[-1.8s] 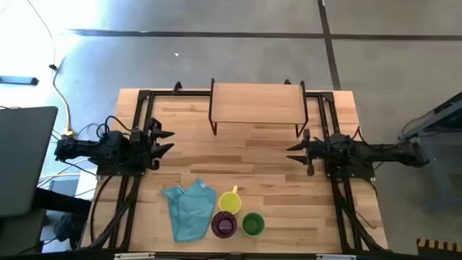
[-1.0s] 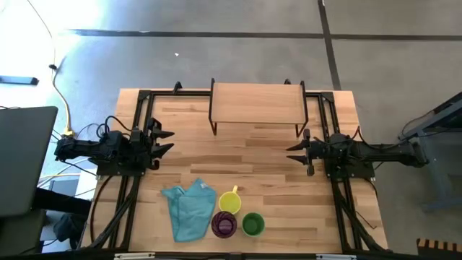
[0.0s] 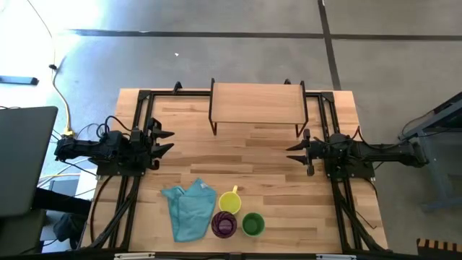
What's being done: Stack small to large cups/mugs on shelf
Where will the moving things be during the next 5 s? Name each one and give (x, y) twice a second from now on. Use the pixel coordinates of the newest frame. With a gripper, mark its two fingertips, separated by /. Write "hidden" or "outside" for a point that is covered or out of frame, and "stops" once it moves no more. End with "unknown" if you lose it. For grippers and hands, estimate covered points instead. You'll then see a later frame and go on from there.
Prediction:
robot's left gripper: (174, 134)/(174, 143) (174, 134)/(174, 143) (174, 134)/(174, 143) (175, 135)/(173, 143) (176, 138)/(172, 143) (182, 144)/(179, 149) (183, 146)/(181, 150) (182, 140)/(181, 145) (181, 148)/(178, 152) stops
robot's right gripper: (286, 156)/(285, 151) (286, 156)/(285, 151) (286, 155)/(285, 150) (286, 155)/(285, 149) (286, 154)/(285, 150) (286, 152)/(285, 150) (286, 150)/(285, 149) (287, 140)/(286, 139) (299, 139)/(297, 135) (260, 162)/(258, 156) (240, 189)/(238, 183)

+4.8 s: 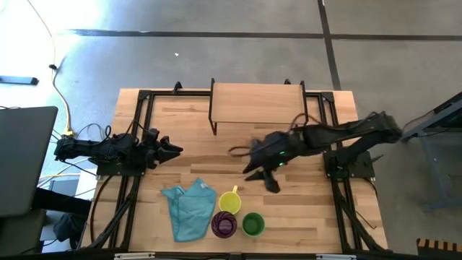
translucent purple tumbler: (224, 225) (224, 225) (224, 225) (224, 225) (223, 224) (222, 220) (220, 217) (221, 205) (225, 182) (229, 142) (230, 122)
robot's right gripper: (245, 181)/(243, 175) (233, 201)/(232, 195) (223, 212)/(222, 206) (222, 213)/(222, 207) (224, 216)/(223, 210) (223, 215)/(222, 212) (221, 208)/(221, 208) (214, 200)/(214, 200) (222, 170)/(222, 170) (231, 129)/(231, 129) (232, 90)/(232, 90)

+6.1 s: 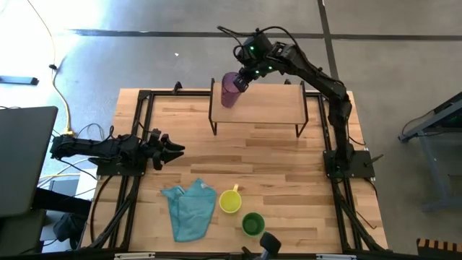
translucent purple tumbler: (231, 90) (249, 86) (254, 85) (265, 86) (283, 85) (292, 92) stops
robot's right gripper: (237, 76)/(237, 76) (258, 72)/(258, 72) (252, 72)/(252, 72) (277, 73)/(277, 73) (291, 67)/(291, 67) (300, 79)/(300, 79) (297, 79)/(297, 79) (297, 79)/(297, 79) (297, 79)/(298, 79) (295, 80)/(297, 79) (293, 81)/(295, 80)

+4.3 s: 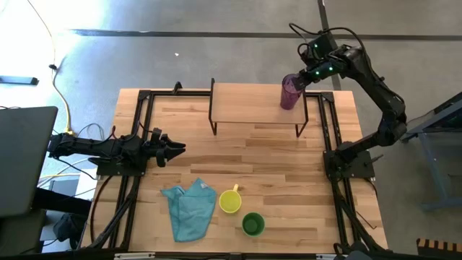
robot's right gripper: (296, 80)/(298, 79) (295, 80)/(297, 79) (290, 79)/(294, 77) (292, 78)/(298, 74) (302, 81)/(307, 77) (310, 109)/(312, 104) (290, 147)/(290, 139) (275, 186)/(273, 176) (264, 205)/(264, 195) (259, 217)/(262, 208) (257, 218)/(262, 210)

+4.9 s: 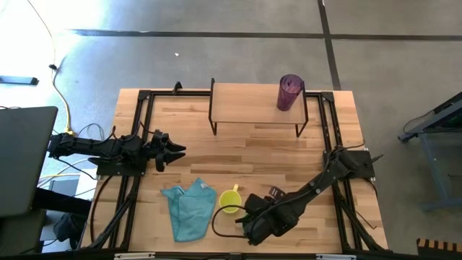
green cup: (253, 224) (253, 224) (253, 224) (252, 222) (251, 221) (252, 221) (254, 219) (247, 202) (243, 178) (246, 147) (255, 113)
robot's right gripper: (257, 218)/(262, 210) (257, 218)/(262, 211) (256, 221)/(262, 215) (255, 213)/(258, 210) (256, 213)/(257, 212) (258, 215)/(259, 214) (261, 213)/(261, 213) (252, 195)/(252, 195) (247, 169)/(247, 169) (250, 136)/(250, 136) (262, 98)/(262, 98)

